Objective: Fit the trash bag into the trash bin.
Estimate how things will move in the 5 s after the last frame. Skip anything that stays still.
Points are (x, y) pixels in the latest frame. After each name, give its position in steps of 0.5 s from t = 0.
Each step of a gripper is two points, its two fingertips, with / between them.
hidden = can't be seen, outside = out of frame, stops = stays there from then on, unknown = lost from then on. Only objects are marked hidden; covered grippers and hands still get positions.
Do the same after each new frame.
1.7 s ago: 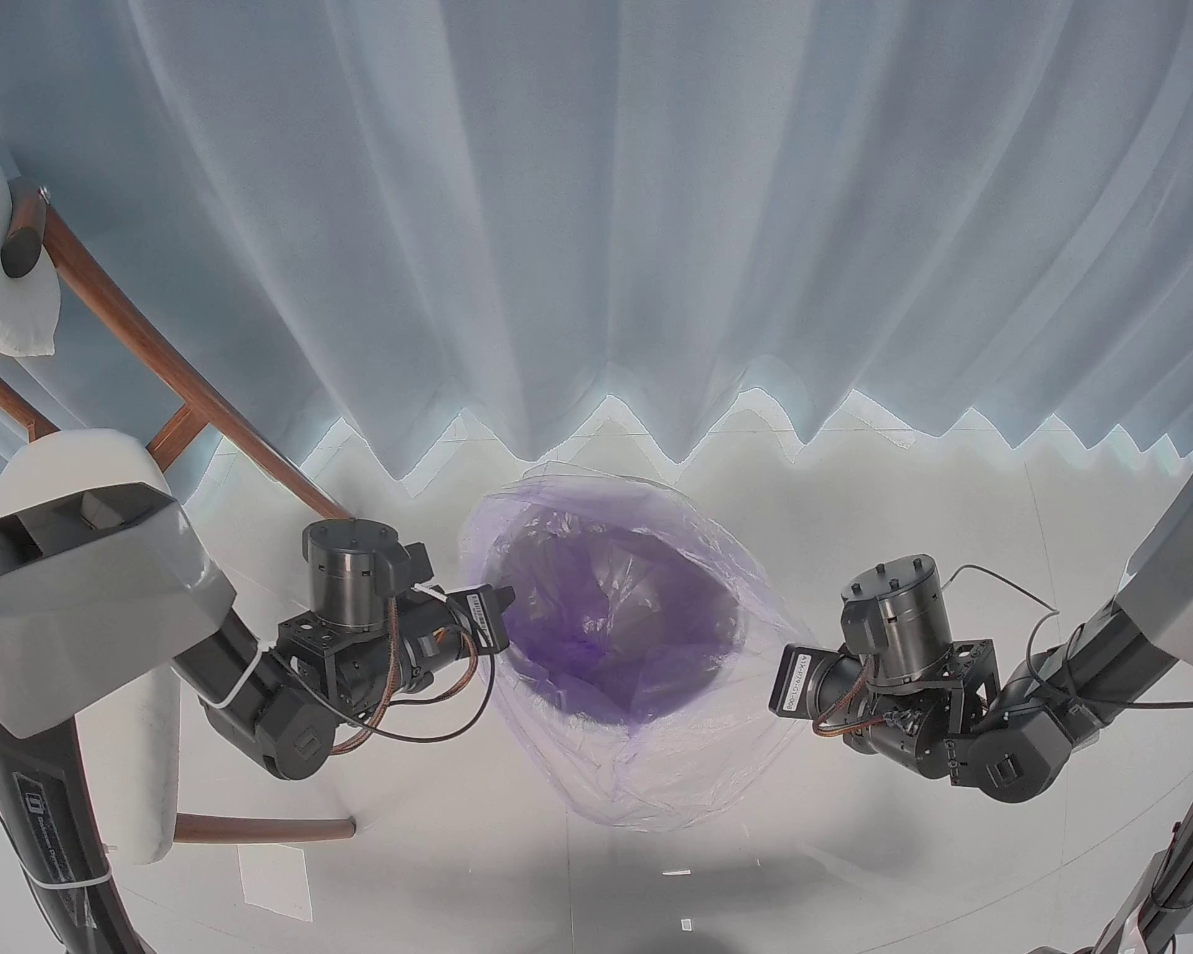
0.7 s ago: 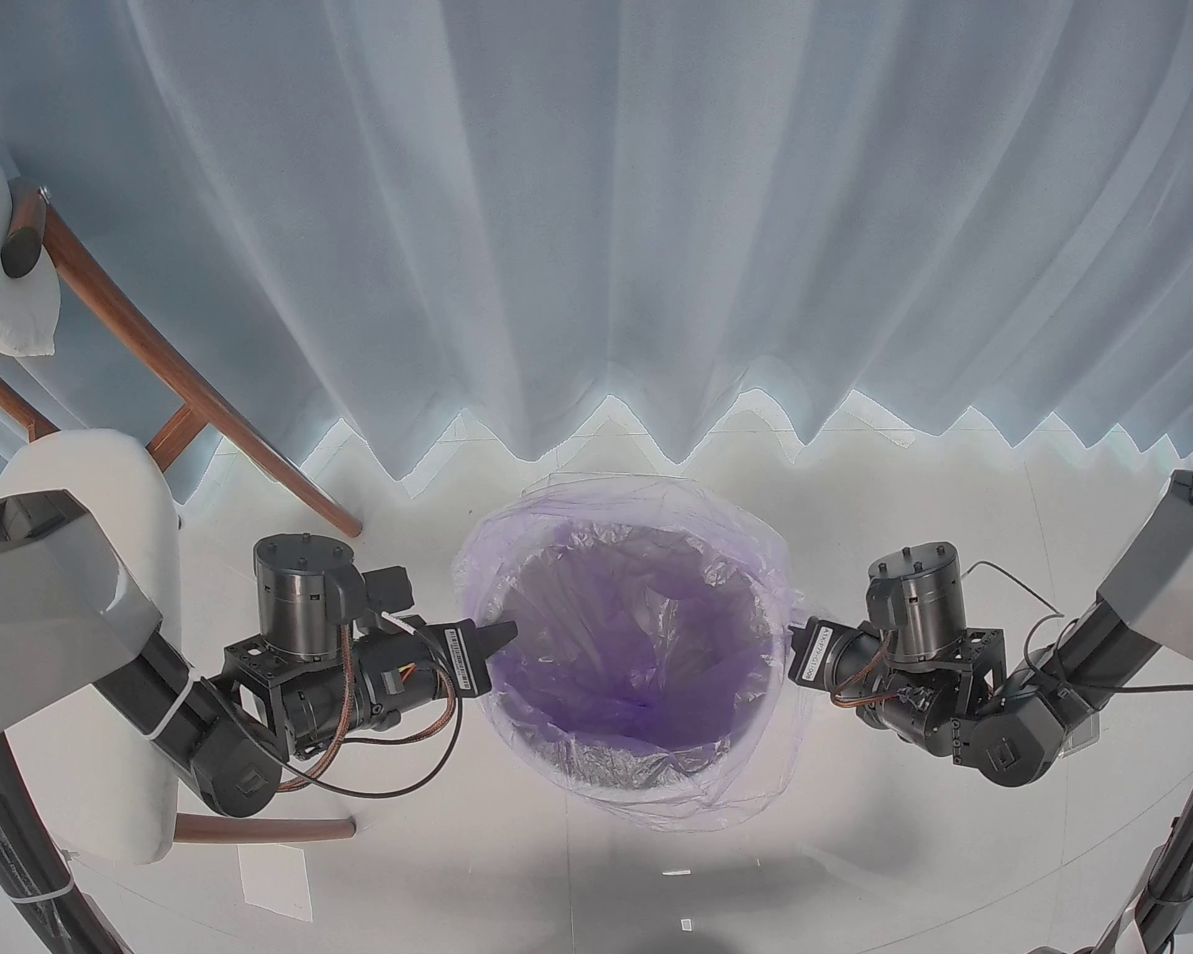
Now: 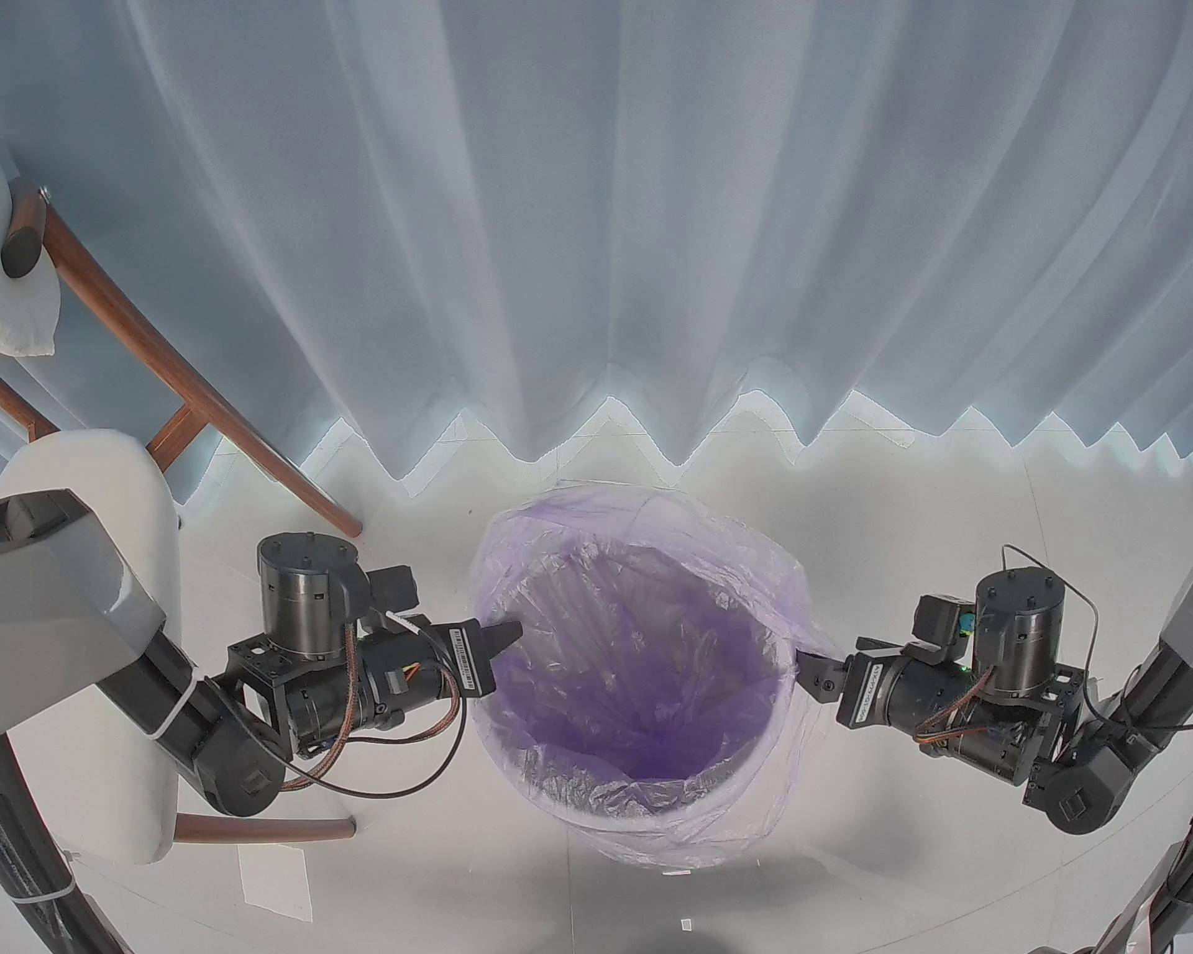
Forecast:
purple trash bag: (639, 671) (639, 668) (652, 685) (667, 708) (673, 732) (649, 735) (630, 739) (618, 738) (590, 713) (560, 682) (540, 653)
white trash bin: (636, 680) (636, 674) (646, 693) (660, 719) (669, 762) (645, 753) (627, 746) (618, 743) (576, 681) (527, 605) (492, 542)
robot's left gripper: (507, 632)/(519, 631) (507, 630)/(519, 629) (523, 644)/(535, 643) (531, 673)/(543, 674) (534, 701)/(545, 703) (507, 685)/(516, 687) (494, 665)/(502, 667) (495, 642)/(503, 643) (489, 639)/(496, 639) (487, 640)/(489, 640) (478, 647)/(481, 647)
robot's right gripper: (778, 660)/(856, 654) (820, 696)/(899, 681) (766, 613)/(848, 598) (740, 559)/(816, 550) (776, 538)/(780, 538) (763, 545)/(766, 547) (752, 591)/(755, 594) (745, 616)/(748, 619) (736, 593)/(785, 638) (766, 627)/(814, 670) (754, 648)/(808, 683)

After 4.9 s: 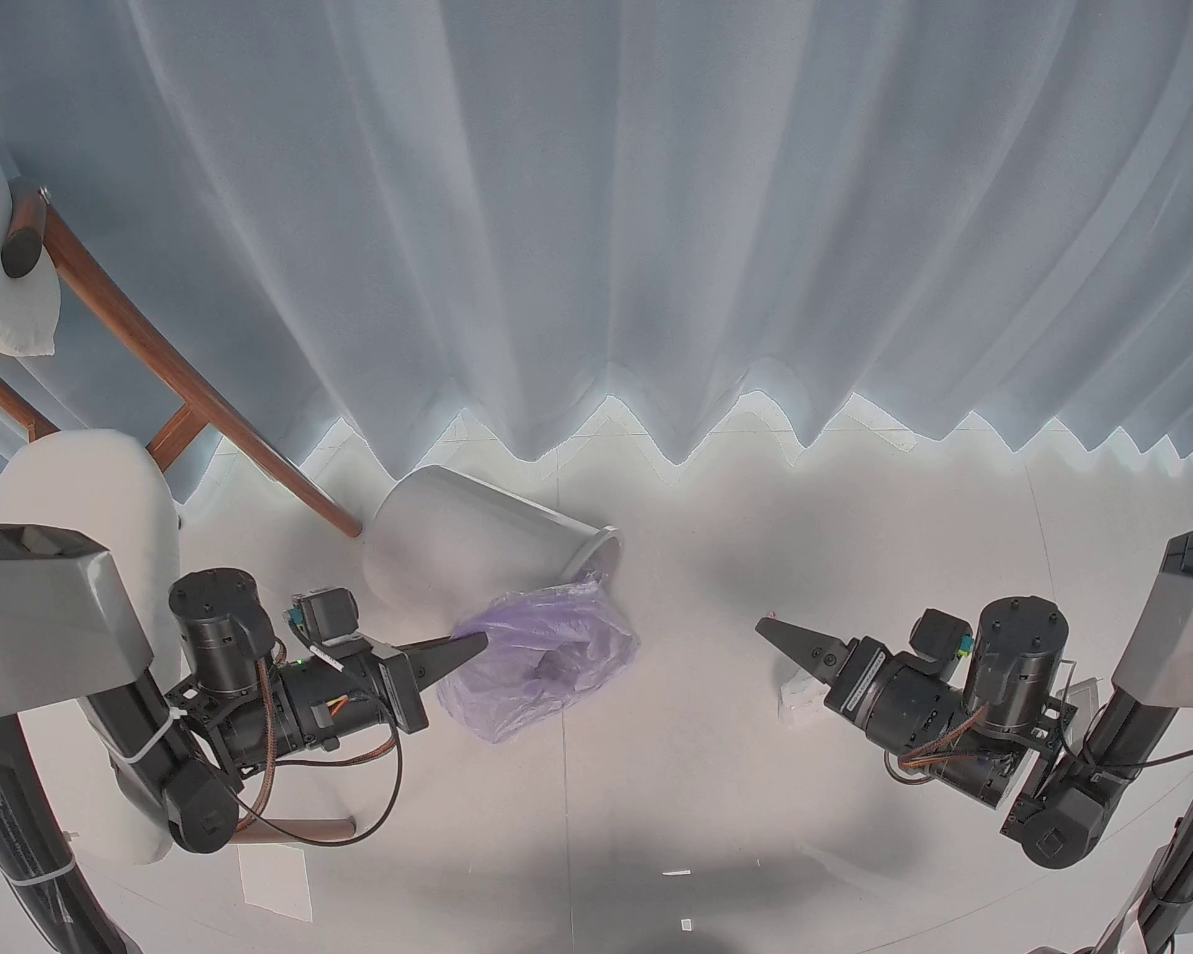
purple trash bag: (535, 658) (561, 632) (582, 609) (580, 599) (578, 601) (584, 582) (590, 552) (592, 544) (593, 542) (559, 509) (563, 488)
white trash bin: (488, 544) (505, 532) (519, 519) (523, 507) (521, 510) (525, 507) (533, 498) (535, 496) (535, 496) (529, 460) (544, 449)
robot's left gripper: (480, 642)/(483, 642) (518, 640)/(521, 641) (503, 584)/(581, 599) (468, 683)/(551, 726) (487, 676)/(571, 719) (521, 604)/(605, 636) (513, 576)/(597, 602) (527, 560)/(615, 583) (515, 545)/(602, 560) (512, 537)/(534, 540) (498, 500)/(511, 502)
robot's right gripper: (761, 635)/(811, 674) (732, 677)/(791, 704) (722, 678)/(783, 704) (722, 675)/(784, 702) (724, 672)/(785, 699) (710, 684)/(774, 709) (706, 689)/(770, 713) (704, 693)/(768, 717) (701, 696)/(766, 719) (695, 702)/(761, 724) (695, 706)/(762, 727)

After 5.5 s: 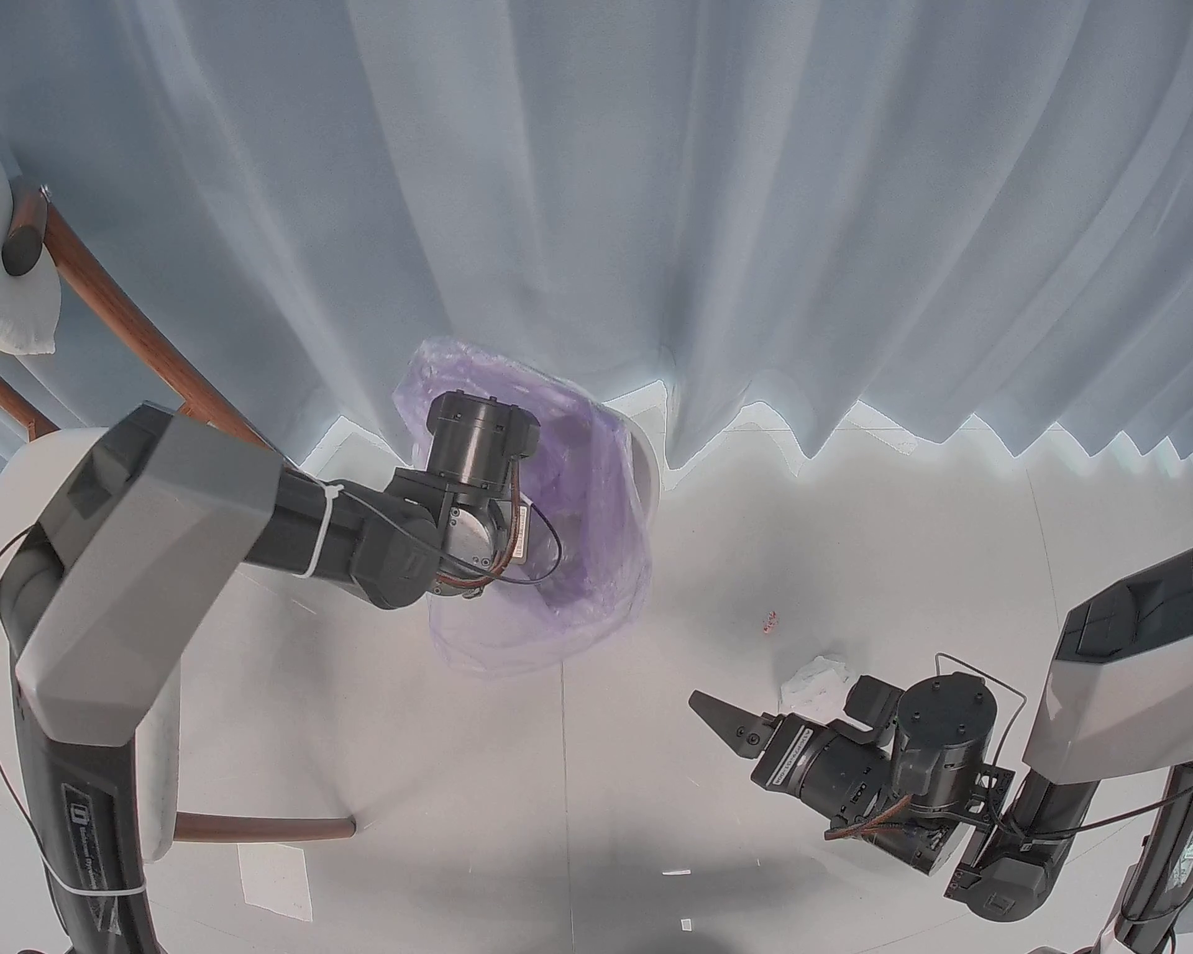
purple trash bag: (529, 507) (561, 584) (588, 649) (588, 657) (567, 656) (557, 654) (548, 652) (529, 671) stops
white trash bin: (548, 481) (575, 566) (598, 638) (607, 658) (609, 660) (594, 662) (580, 663) (557, 665) stops
robot's left gripper: (465, 518)/(479, 519) (514, 564)/(530, 564) (526, 635)/(542, 634) (519, 688)/(537, 686) (485, 667)/(497, 665) (470, 668)/(483, 666) (454, 673)/(498, 667) (426, 650)/(530, 639) (358, 676)/(468, 675) (300, 721)/(314, 637) (213, 661)/(216, 582)
robot's right gripper: (695, 706)/(762, 728) (687, 715)/(755, 734) (690, 716)/(759, 736) (688, 720)/(758, 737) (683, 725)/(755, 742) (684, 733)/(763, 736) (682, 741)/(762, 741) (681, 745)/(761, 745) (685, 745)/(764, 747) (707, 724)/(786, 722) (657, 648)/(744, 619)

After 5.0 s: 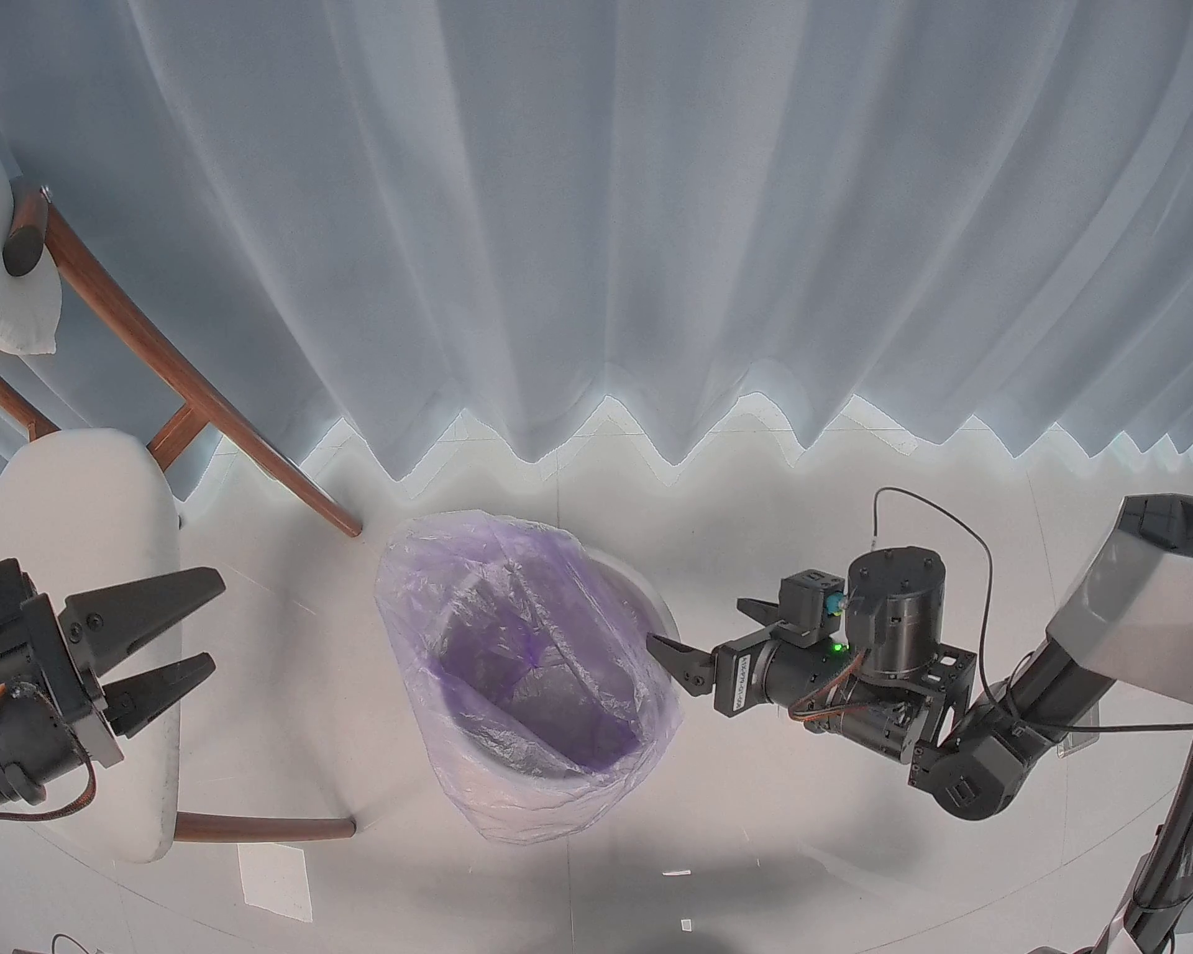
purple trash bag: (529, 673) (529, 673) (528, 673) (534, 663) (547, 648) (555, 653) stops
robot's left gripper: (211, 659)/(217, 585) (203, 635)/(225, 574) (211, 628)/(243, 575) (215, 627)/(249, 572) (231, 632)/(271, 583) (239, 638)/(285, 597) (241, 640)/(292, 606) (290, 722)/(360, 737) (433, 721)/(515, 763) (524, 735)/(597, 783) (544, 750)/(600, 785)
robot's right gripper: (652, 647)/(738, 614) (617, 640)/(698, 594) (587, 673)/(664, 625) (646, 622)/(651, 620) (708, 572)/(712, 570) (726, 637)/(730, 635) (725, 688)/(729, 686) (705, 693)/(773, 668) (778, 655)/(851, 641) (836, 666)/(907, 653) (849, 659)/(917, 647)

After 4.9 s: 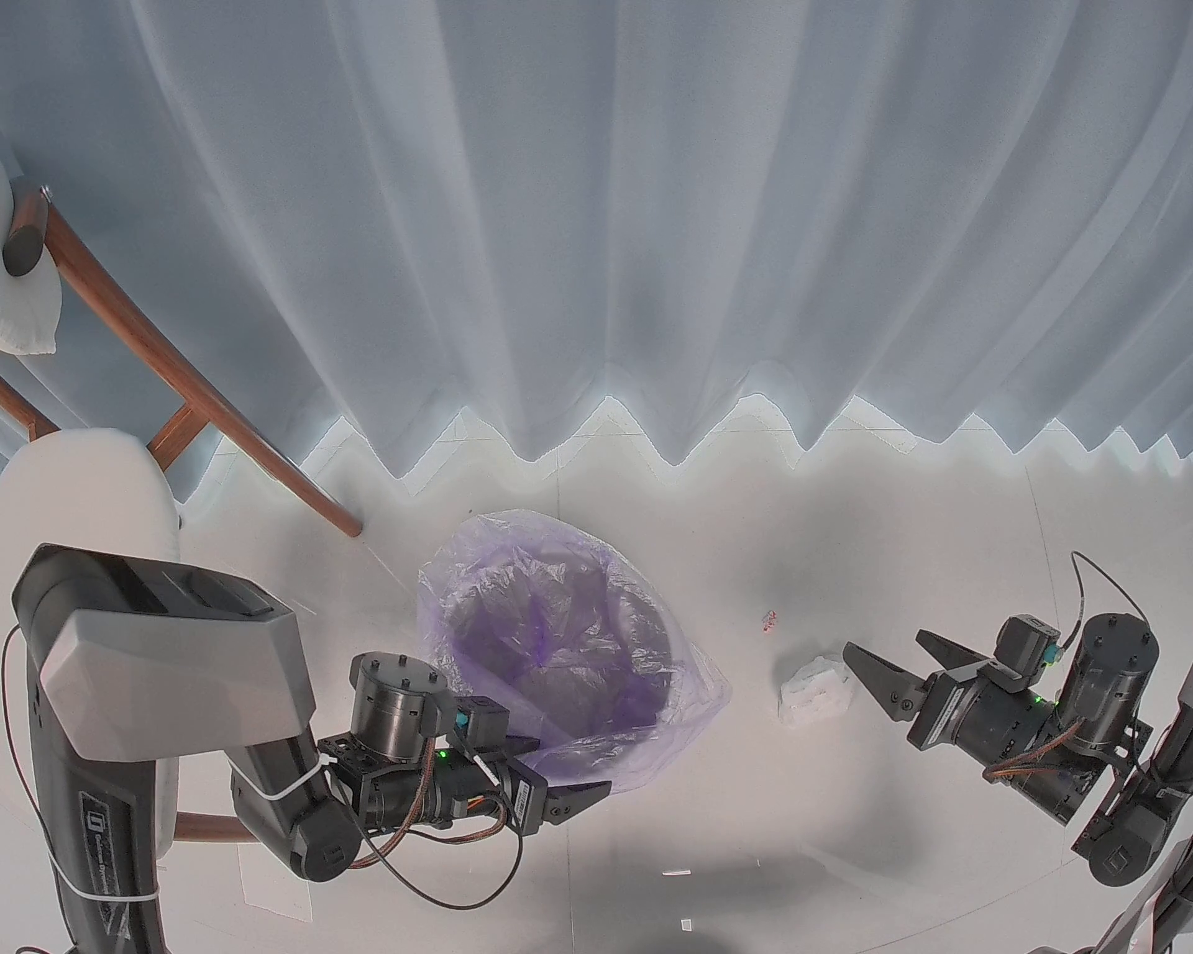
purple trash bag: (559, 656) (563, 661) (559, 681) (555, 685) (552, 684) (550, 688) (549, 689) (548, 689) (548, 695) (556, 737) (606, 762)
white trash bin: (557, 665) (557, 665) (557, 665) (557, 665) (557, 665) (557, 665) (557, 665) (557, 665) (557, 672) (564, 724) (614, 763)
robot's left gripper: (538, 746)/(605, 787) (564, 783)/(568, 785) (563, 866)/(566, 869) (547, 883)/(550, 886) (520, 852)/(573, 890) (475, 873)/(556, 918) (445, 763)/(530, 771) (311, 653)/(371, 619) (304, 651)/(363, 616) (322, 667)/(385, 636) (342, 700)/(402, 671)
robot's right gripper: (848, 659)/(917, 646) (848, 662)/(917, 649) (846, 663)/(916, 650) (848, 663)/(918, 650) (847, 669)/(918, 656) (834, 660)/(901, 664) (714, 697)/(796, 708) (624, 720)/(714, 713) (628, 709)/(687, 703) (668, 688)/(680, 686) (702, 669)/(711, 664)

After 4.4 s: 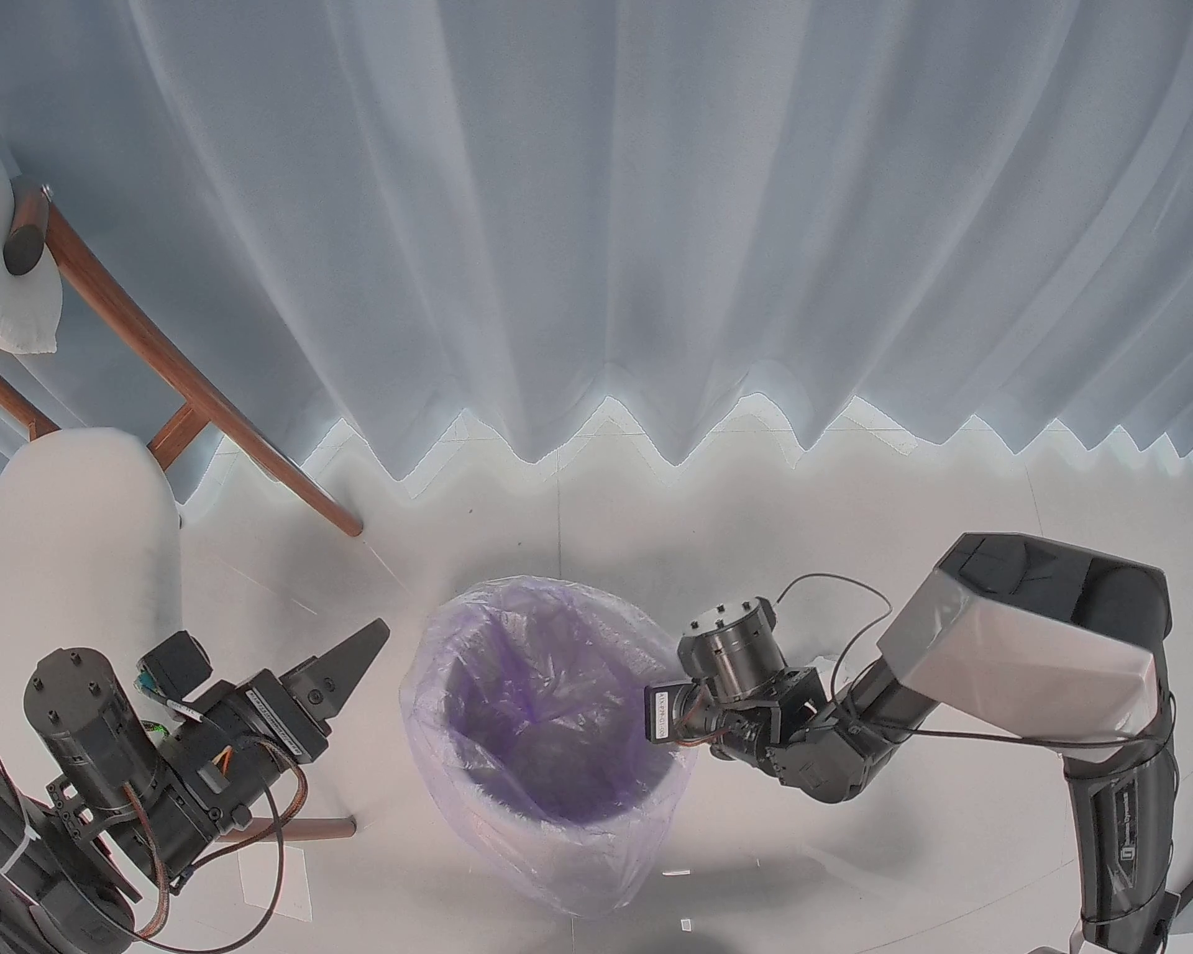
purple trash bag: (550, 734) (599, 758) (649, 783) (654, 788) (634, 775) (633, 780) stops
white trash bin: (557, 719) (608, 757) (658, 796) (662, 801) (641, 788) stops
robot's left gripper: (319, 665)/(382, 633) (344, 697)/(408, 669) (348, 731)/(403, 700) (390, 793)/(444, 765) (393, 782)/(441, 735) (399, 763)/(446, 716) (425, 753)/(480, 720) (430, 782)/(492, 744) (445, 751)/(501, 706) (470, 748)/(533, 704) (449, 787)/(512, 726)
robot's right gripper: (662, 693)/(674, 692) (695, 669)/(704, 664) (722, 699)/(730, 691) (725, 704)/(733, 697) (698, 704)/(706, 696) (682, 730)/(733, 683) (699, 745)/(752, 682) (719, 742)/(771, 673) (729, 728)/(783, 661) stops

